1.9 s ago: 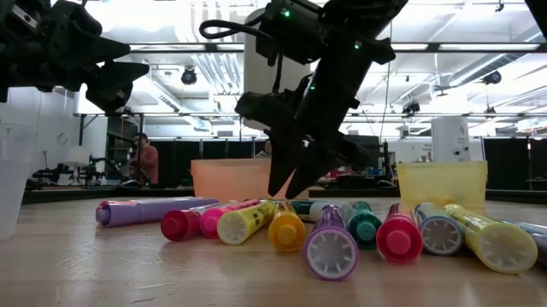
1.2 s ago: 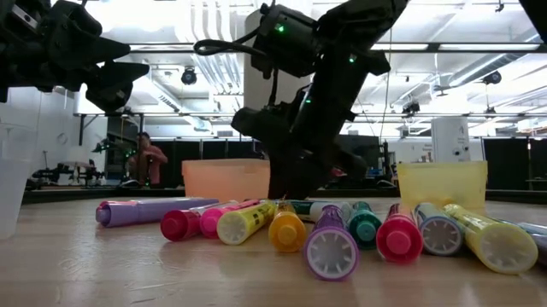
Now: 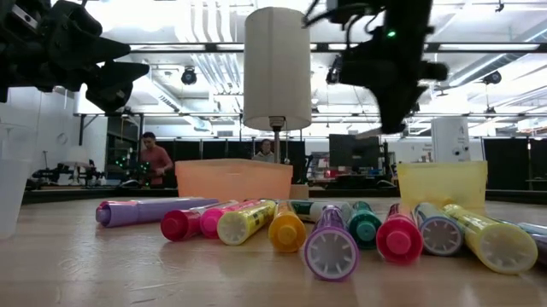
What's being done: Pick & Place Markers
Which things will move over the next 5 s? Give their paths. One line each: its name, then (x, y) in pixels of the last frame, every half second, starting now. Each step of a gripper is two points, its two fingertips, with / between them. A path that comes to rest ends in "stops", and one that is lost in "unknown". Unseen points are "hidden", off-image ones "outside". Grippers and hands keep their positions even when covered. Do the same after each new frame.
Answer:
yellow-capped gray marker: (382, 130) (427, 140) (444, 165) (444, 200) stops
green-capped gray marker: (518, 229) (518, 229) (518, 229) (518, 229) (518, 229) (518, 229) (518, 229) (518, 229) hidden hidden (529, 219)
purple-capped gray marker: (540, 245) (540, 245) (540, 245) (540, 245) (540, 245) (540, 245) (540, 245) (540, 245) (541, 249) (533, 256) (509, 262)
orange marker: (286, 227) (286, 227) (286, 227) (286, 227) (286, 227) (286, 227) (286, 227) (286, 227) (285, 227) (280, 227) (269, 226)
purple marker: (331, 243) (331, 243) (331, 243) (331, 243) (331, 243) (331, 243) (331, 243) (331, 243) (327, 243) (315, 243) (296, 242)
green marker: (364, 225) (364, 225) (364, 225) (364, 225) (364, 225) (364, 225) (364, 225) (364, 225) (361, 225) (354, 225) (344, 224)
red marker: (399, 234) (399, 234) (399, 234) (399, 234) (399, 234) (399, 234) (399, 234) (399, 234) (395, 234) (384, 233) (367, 231)
blue marker: (437, 229) (437, 229) (437, 229) (437, 229) (437, 229) (437, 229) (437, 229) (437, 229) (432, 229) (422, 228) (408, 227)
yellow marker: (490, 238) (490, 238) (490, 238) (490, 238) (490, 238) (490, 238) (490, 238) (490, 238) (486, 238) (473, 237) (450, 236)
robot's right gripper: (391, 130)/(393, 130) (440, 132)/(443, 130) (457, 154)/(463, 149) (437, 148)/(447, 141) (429, 135)/(427, 132) (430, 94)/(422, 101) (520, 124)/(470, 138) outside/(514, 188) outside/(522, 223) outside/(535, 245) outside

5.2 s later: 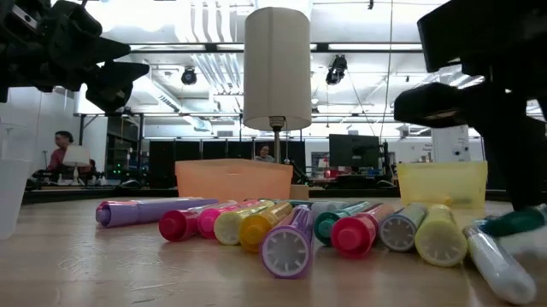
green-capped gray marker: (529, 219) (509, 177) (440, 103) (412, 58) (426, 101) (437, 136) (437, 150) (440, 183) (443, 201) stops
robot's right gripper: outside/(535, 216) (516, 175)/(505, 174) (451, 106)/(445, 106) (417, 64)/(415, 64) (430, 104)/(430, 104) (439, 140)/(440, 139) (437, 156)/(438, 155) (429, 159)/(434, 155) (408, 140)/(410, 138) (403, 117)/(400, 118) (421, 98)/(409, 108)

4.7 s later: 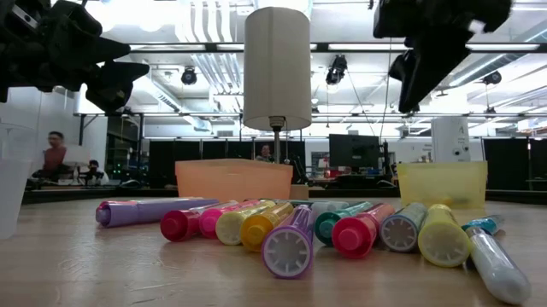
turquoise-capped gray marker: (485, 225) (485, 225) (485, 225) (485, 225) (485, 225) (485, 225) (484, 225) (470, 217) (437, 176) (412, 123) (438, 133)
pink and white dry-erase marker: (147, 206) (147, 206) (147, 206) (147, 206) (147, 206) (147, 206) (147, 206) (146, 206) (143, 206) (137, 206) (131, 206)
lavender highlighter: (156, 211) (156, 211) (156, 211) (156, 211) (156, 211) (156, 211) (156, 211) (155, 211) (150, 211) (145, 211) (144, 211)
dark red marker: (196, 220) (196, 220) (196, 220) (196, 220) (196, 220) (196, 220) (196, 220) (181, 219) (154, 218) (143, 217) (138, 217)
bright pink marker: (227, 218) (227, 218) (227, 218) (227, 218) (227, 218) (227, 218) (227, 218) (212, 218) (187, 217) (177, 216) (170, 216)
yellow marker: (244, 222) (244, 222) (244, 222) (244, 222) (244, 222) (244, 222) (244, 222) (227, 221) (198, 220) (190, 219) (185, 219)
orange marker: (266, 226) (266, 226) (266, 226) (266, 226) (266, 226) (266, 226) (266, 226) (245, 225) (209, 222) (201, 222) (195, 222)
purple marker: (289, 241) (289, 241) (289, 241) (289, 241) (289, 241) (289, 241) (289, 241) (260, 239) (213, 234) (201, 234) (198, 234)
green marker: (340, 223) (340, 223) (340, 223) (340, 223) (340, 223) (340, 223) (340, 223) (321, 222) (302, 220) (318, 221) (302, 220)
red marker: (362, 230) (362, 230) (362, 230) (362, 230) (362, 230) (362, 230) (361, 230) (341, 228) (324, 226) (342, 227) (322, 226)
blue marker: (404, 227) (404, 227) (404, 227) (404, 227) (404, 227) (404, 227) (403, 227) (378, 225) (358, 223) (380, 223) (357, 223)
yellow marker: (444, 235) (444, 235) (444, 235) (444, 235) (444, 235) (444, 235) (442, 235) (414, 232) (393, 227) (417, 228) (395, 227)
dark-labelled white dry-erase marker: (303, 211) (303, 211) (303, 211) (303, 211) (303, 211) (303, 211) (303, 211) (288, 211) (265, 211) (262, 211) (267, 211)
green and white dry-erase marker: (315, 209) (315, 209) (315, 209) (315, 209) (315, 209) (315, 209) (315, 209) (298, 209) (274, 208) stops
robot's right gripper: (413, 106)/(405, 111) (442, 108)/(426, 119) (464, 120)/(435, 134) (511, 155)/(449, 167) outside/(488, 202) (545, 217)/(480, 212) (514, 222)/(471, 217) (499, 228)/(491, 227) (456, 166)/(453, 165) (429, 120)/(429, 119) (457, 135)/(458, 134)

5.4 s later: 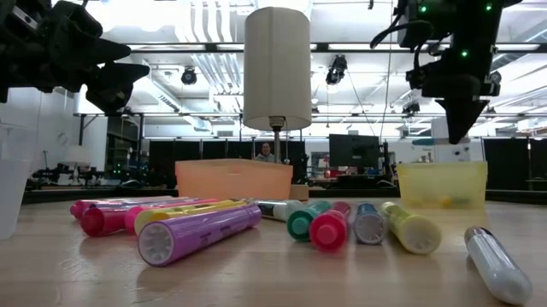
turquoise-capped gray marker: (441, 141) (434, 187) (432, 196) stops
purple-capped gray marker: (497, 264) (497, 264) (497, 264) (497, 264) (497, 264) (497, 264) (497, 264) (497, 264) (472, 260) (449, 245) (385, 134)
yellow marker: (410, 228) (402, 228) stops
robot's right gripper: (457, 141)/(457, 141) (443, 142)/(448, 140) (440, 142)/(447, 140) (422, 137)/(426, 137) (400, 101)/(391, 109) (413, 98)/(390, 114) (439, 139)/(400, 152) (500, 190)/(444, 193) (510, 255)/(456, 247) (487, 241)/(476, 240) (424, 129)/(417, 130)

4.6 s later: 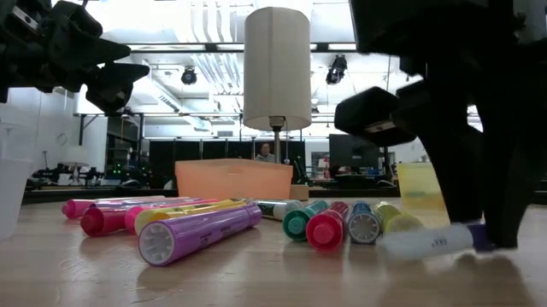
purple-capped gray marker: (444, 241) (370, 107) (373, 87) (403, 92) (428, 116) (447, 146) (440, 183) (438, 198) stops
robot's left gripper: (146, 70)/(130, 53) (146, 70)/(130, 53) (146, 72)/(130, 55) (145, 77)/(129, 60) (145, 77)/(129, 60) (145, 77)/(129, 60) (145, 77)/(129, 61) (145, 77)/(129, 61) (145, 77)/(129, 61) (146, 77)/(130, 60) (154, 70)/(144, 48)
robot's right gripper: (485, 229)/(475, 229) (412, 118)/(407, 118) (405, 90)/(402, 90) (425, 95)/(424, 95) (454, 121)/(455, 121) (459, 142)/(460, 142) (447, 148)/(450, 147) (437, 144)/(446, 145) (407, 88)/(408, 96) (423, 20)/(423, 20) (459, 3)/(458, 3)

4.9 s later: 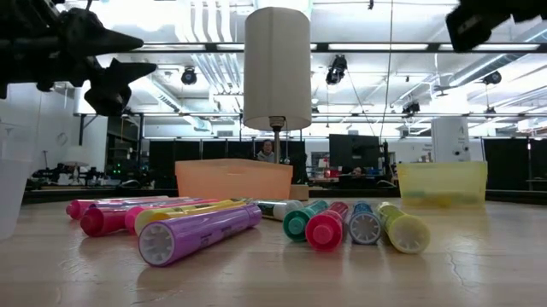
pink and white dry-erase marker: (121, 206) (121, 206) (121, 206) (121, 206) (120, 203) (120, 189) (120, 174) (143, 154) (202, 127) (219, 135) (223, 146)
robot's left gripper: (154, 68)/(143, 47) (156, 73)/(149, 48) (170, 89)/(175, 68) (142, 149)/(157, 141) (135, 183)/(150, 181) (130, 210)/(143, 213) (139, 198)/(143, 198) (167, 146)/(171, 146) (223, 119)/(227, 118) (231, 143)/(236, 141) (230, 147)/(235, 146)
robot's right gripper: outside (467, 12)/(466, 12) (468, 19)/(468, 19) (468, 23)/(468, 23) stops

